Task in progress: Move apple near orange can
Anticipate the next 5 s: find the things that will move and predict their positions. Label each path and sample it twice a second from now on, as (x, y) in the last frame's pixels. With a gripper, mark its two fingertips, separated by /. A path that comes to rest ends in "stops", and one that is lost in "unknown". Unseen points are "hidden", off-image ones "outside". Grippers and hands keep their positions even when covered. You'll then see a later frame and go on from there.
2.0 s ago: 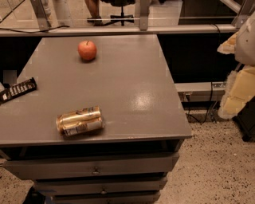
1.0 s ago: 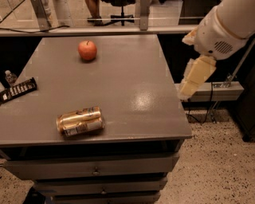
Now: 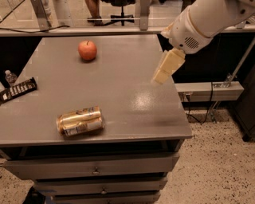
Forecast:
red apple: (87, 51) (87, 51) (87, 51) (87, 51) (87, 51) (87, 51) (87, 51) (88, 50) (89, 48) (90, 45) (96, 42)
robot gripper: (155, 82)/(162, 33) (136, 70)/(148, 32) (117, 58)/(135, 30) (101, 52)/(119, 30) (87, 52)/(105, 33) (80, 56)/(97, 37) (77, 57)/(94, 39) (76, 56)/(91, 39) (79, 52)/(90, 39) (81, 48)/(90, 37) (86, 46)/(96, 33)

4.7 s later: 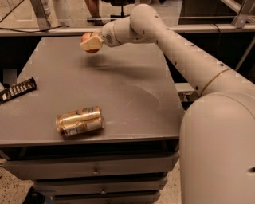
red apple: (91, 43) (98, 42) (110, 48) (124, 58) (138, 67) (132, 74) (127, 80) (123, 90) (123, 99) (123, 104) (122, 105)
robot gripper: (81, 46)/(91, 35) (88, 46)/(99, 33) (100, 53)/(111, 38) (115, 64)/(125, 47) (129, 75)/(139, 56) (124, 82)/(133, 62) (118, 90)/(127, 67) (115, 101)/(123, 77) (115, 110)/(122, 86) (115, 115)/(121, 90) (114, 116)/(120, 91)

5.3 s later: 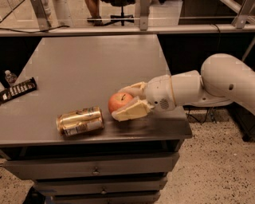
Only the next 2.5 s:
robot gripper: (113, 116)/(119, 92) (116, 121)/(125, 85) (122, 128)/(134, 81) (135, 124)/(150, 79) (165, 116)/(187, 73) (184, 111)/(211, 69)

